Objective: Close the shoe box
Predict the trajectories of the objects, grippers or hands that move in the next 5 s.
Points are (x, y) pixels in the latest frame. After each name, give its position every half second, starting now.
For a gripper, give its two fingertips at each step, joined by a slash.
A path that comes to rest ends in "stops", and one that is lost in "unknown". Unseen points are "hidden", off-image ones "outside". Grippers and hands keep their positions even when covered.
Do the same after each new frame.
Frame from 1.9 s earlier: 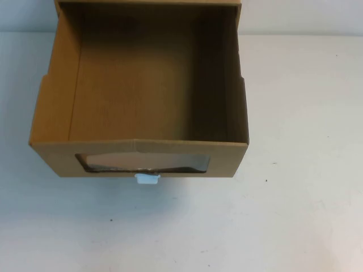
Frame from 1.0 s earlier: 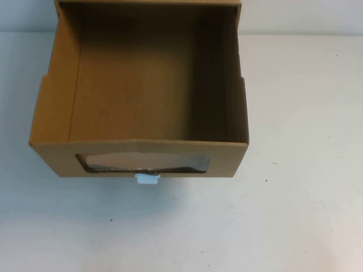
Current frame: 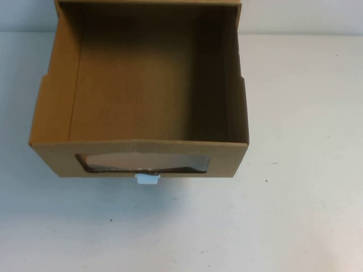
right gripper: outside outside outside outside outside outside outside (362, 192)/(353, 169) (311, 191)/(293, 169) (214, 203)/(209, 178) (146, 186)/(158, 162)

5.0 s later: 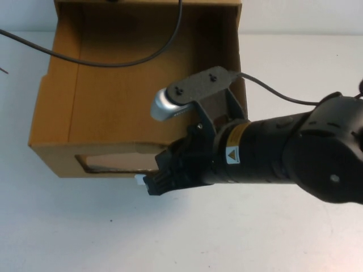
brown cardboard shoe box drawer: (142, 91) (142, 79) (146, 61) (146, 57) (146, 53) (147, 49) (147, 45) (148, 43) (148, 42) (149, 41) (151, 39)
left gripper: outside outside (140, 1)/(119, 6) outside outside outside outside outside outside outside (131, 1)/(111, 5)
right gripper: (146, 186)/(158, 162) (131, 152)/(146, 134) (149, 96)/(162, 89) (156, 84)/(168, 79) (163, 71)/(174, 68) (170, 59)/(181, 57) (178, 44)/(187, 44) (179, 38)/(188, 38) (172, 38)/(182, 38) (164, 31)/(175, 31) (161, 29)/(172, 29)

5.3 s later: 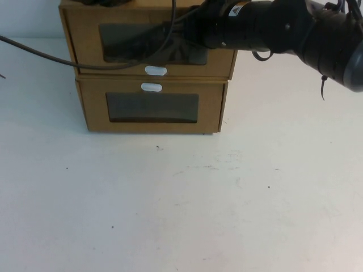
right gripper: (164, 28)/(174, 28) (201, 17)/(208, 12) (221, 10)/(226, 3) outside outside (362, 271)/(356, 260) (362, 271)/(356, 261) outside outside outside outside

